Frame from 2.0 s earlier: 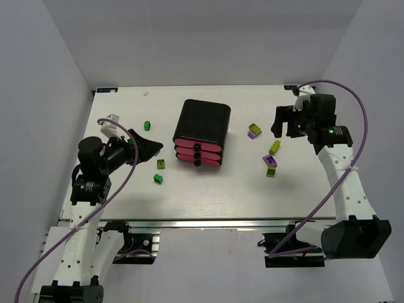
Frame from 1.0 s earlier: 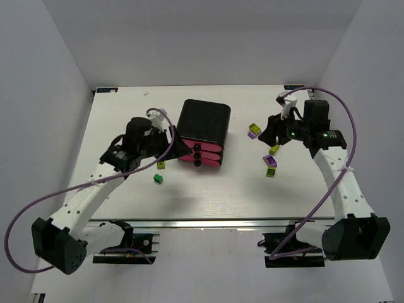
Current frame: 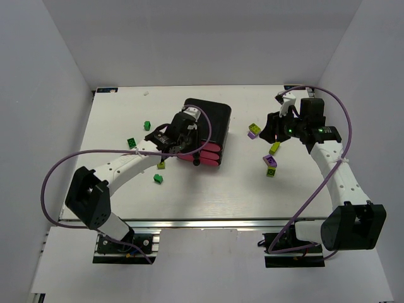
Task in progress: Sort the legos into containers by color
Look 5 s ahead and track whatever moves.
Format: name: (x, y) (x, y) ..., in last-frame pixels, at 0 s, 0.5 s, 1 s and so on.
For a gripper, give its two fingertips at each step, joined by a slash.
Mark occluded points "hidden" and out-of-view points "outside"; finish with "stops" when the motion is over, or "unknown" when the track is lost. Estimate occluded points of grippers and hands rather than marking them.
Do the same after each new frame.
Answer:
pink drawer with black knob: (201, 129) (198, 139) (195, 148) (195, 148) (195, 148) (195, 148) (195, 149) (194, 150) (194, 151) stops
purple lego with orange print: (254, 134) (254, 134) (254, 134) (254, 134) (254, 134) (254, 134) (254, 133) (250, 127) (243, 121) (242, 120) (239, 119)
lime lego brick: (255, 129) (255, 129) (255, 129) (255, 129) (255, 129) (255, 129) (255, 128) (254, 122) (249, 116) (248, 114) (244, 113)
robot's left gripper: (194, 146)/(200, 147) (186, 164)/(192, 165) (181, 166)/(198, 169) (171, 164)/(188, 166) (166, 165)/(184, 164) (168, 164)/(185, 163) (171, 161)/(188, 160) (196, 139)/(212, 138) (226, 122)/(235, 117) (233, 121)/(235, 114) (239, 118)/(237, 111)
robot's right gripper: (260, 135)/(269, 131) (260, 135)/(270, 131) (258, 139)/(273, 132) (253, 125)/(265, 117) (247, 126)/(257, 119) (247, 131)/(256, 124) (251, 132)/(257, 127) (251, 114)/(255, 110) (245, 123)/(245, 115) (245, 118)/(244, 109) (241, 118)/(240, 108)

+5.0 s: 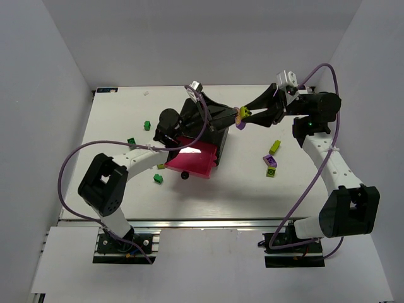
purple lego with orange print: (239, 119) (237, 118) (205, 113) (192, 111) (186, 150) (184, 161) (182, 165) stops
lime lego brick: (244, 113) (242, 112) (247, 107) (234, 101) (242, 121) hidden hidden (251, 148) stops
robot's left gripper: (239, 118)/(237, 111) (240, 118)/(237, 114) (206, 113)/(203, 109) (191, 106)/(195, 104) (183, 153)/(189, 151) (180, 157)/(191, 155) (178, 144)/(178, 144) (164, 183)/(168, 181) (166, 186)/(173, 184) stops
robot's right gripper: (241, 118)/(240, 108) (240, 116)/(239, 107) (243, 112)/(242, 103) (228, 104)/(229, 96) (240, 124)/(244, 119) (243, 133)/(248, 129) (244, 140)/(249, 136) (245, 152)/(252, 146) (258, 143)/(263, 139) (264, 156)/(276, 150) (267, 161)/(273, 158)

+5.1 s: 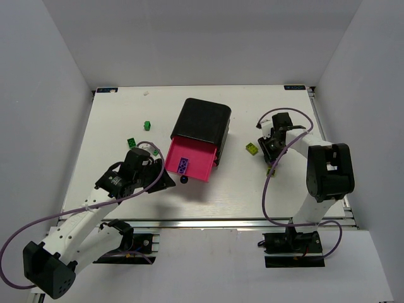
pink drawer with black knob: (191, 158) (191, 158) (191, 158) (192, 156) (195, 151) (201, 135) (202, 126) stops
purple lego with orange print: (182, 165) (182, 165) (182, 165) (183, 164) (186, 160) (191, 146) hidden hidden hidden hidden hidden
purple lego brick: (272, 162) (244, 141) (208, 147) (198, 159) (199, 167) (204, 151) hidden hidden hidden hidden hidden
robot's left gripper: (167, 186)/(175, 184) (168, 188)/(176, 186) (170, 187)/(177, 185) (172, 183)/(180, 182) (175, 174)/(183, 172) (185, 152)/(193, 150) (191, 138)/(195, 137) (180, 132)/(180, 132) (179, 157)/(183, 154) (187, 164)/(195, 159) (199, 156)/(205, 152)
robot's right gripper: (267, 160)/(273, 157) (246, 140)/(248, 133) (207, 154)/(206, 146) (197, 160)/(198, 147) (198, 140)/(201, 126) (209, 135)/(214, 123) (214, 134)/(219, 123) (216, 134)/(218, 129) (211, 152)/(211, 152) (211, 141)/(211, 141) (207, 150)/(208, 147)

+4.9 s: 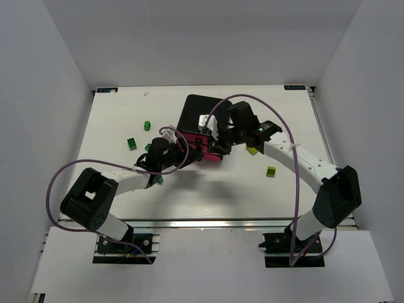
pink drawer with black knob: (203, 133) (203, 132) (203, 131) (203, 131) (201, 139) (200, 144) stops
lime lego brick: (252, 148) (252, 148) (252, 148) (252, 148) (252, 148) (252, 148) (252, 148) (237, 133) (237, 132) (238, 132) (247, 134)
robot's left gripper: (197, 158)/(203, 155) (201, 154)/(203, 152) (197, 154)/(202, 151) (198, 148)/(203, 145) (195, 157)/(199, 155) (187, 167)/(200, 164) (162, 162)/(175, 159) (149, 170)/(163, 164) stops
robot's right gripper: (207, 151)/(207, 148) (210, 149)/(211, 145) (213, 150)/(213, 147) (214, 150)/(215, 146) (216, 150)/(217, 143) (226, 149)/(233, 136) (243, 156)/(254, 149) (245, 148)/(255, 140) (236, 135)/(247, 125) (237, 134)/(243, 126) (247, 138)/(250, 134)

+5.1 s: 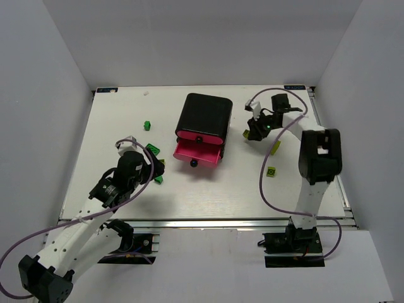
lime lego brick: (248, 134) (221, 136) (206, 144) (209, 152) stops
small lime lego brick: (161, 164) hidden hidden hidden hidden (161, 164) (161, 162) (176, 137) (183, 145) (190, 149) (191, 149)
robot's left gripper: (147, 171)/(162, 165) (147, 164)/(165, 160) (144, 167)/(161, 163) (146, 166)/(163, 162) (150, 166)/(165, 163) (157, 162)/(169, 159) (156, 160)/(163, 159) (174, 135)/(180, 133) (178, 138)/(188, 135) (175, 135)/(183, 132) (156, 144)/(166, 139)
robot's right gripper: (248, 138)/(251, 134) (222, 141)/(222, 133) (208, 148)/(209, 141) (205, 150)/(207, 140) (210, 146)/(213, 135) (219, 139)/(225, 127) (226, 132)/(231, 124) (242, 125)/(242, 125) (249, 127)/(254, 124) (265, 130)/(272, 128) (270, 137)/(285, 137)

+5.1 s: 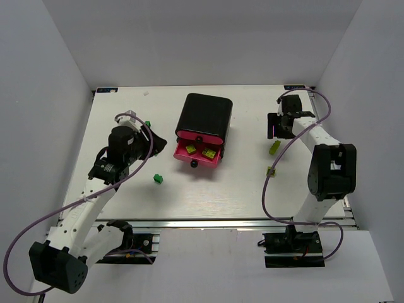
long lime lego brick: (275, 148) (275, 147) (255, 144) (212, 144) (197, 151) (198, 153) stops
robot's left gripper: (155, 145)/(166, 141) (151, 149)/(162, 144) (149, 153)/(159, 148) (148, 155)/(158, 150) (146, 157)/(156, 152) stops
robot's right gripper: (271, 138)/(286, 138) (272, 147)/(278, 148) (254, 135)/(257, 132) (215, 145)/(213, 139) (198, 155)/(197, 150) (198, 156)/(197, 149) (197, 148)/(197, 148) (246, 163)/(254, 153) (267, 173)/(280, 169) (261, 167)/(274, 167) (261, 168)/(274, 168)

